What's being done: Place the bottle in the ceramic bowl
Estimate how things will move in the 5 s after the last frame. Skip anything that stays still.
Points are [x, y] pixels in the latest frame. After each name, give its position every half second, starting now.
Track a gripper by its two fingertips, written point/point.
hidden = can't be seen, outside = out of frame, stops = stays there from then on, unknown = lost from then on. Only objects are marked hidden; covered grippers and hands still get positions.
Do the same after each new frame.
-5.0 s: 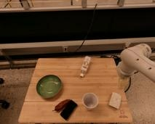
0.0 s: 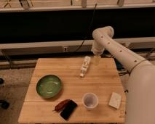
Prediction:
robot's right gripper: [95, 66]/[92, 53] [92, 65]/[89, 53] [90, 66]/[87, 54] [87, 67]/[85, 56] [86, 69]/[83, 58] [86, 72]/[83, 60] [86, 73]/[82, 62] [86, 74]/[82, 62] [86, 74]/[82, 63] [86, 74]/[81, 63] [86, 75]/[81, 63]

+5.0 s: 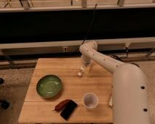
robot's right gripper: [86, 75]/[81, 63] [85, 75]/[81, 64] [85, 75]/[80, 64] [85, 75]/[80, 64] [85, 75]/[79, 64] [84, 75]/[79, 63] [84, 74]/[78, 63] [83, 74]/[78, 63] stops

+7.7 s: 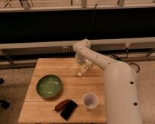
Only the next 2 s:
robot's right gripper: [82, 73]/[76, 63] [84, 72]/[78, 62] [89, 71]/[82, 61] [89, 72]/[81, 62] [88, 70]/[82, 63]

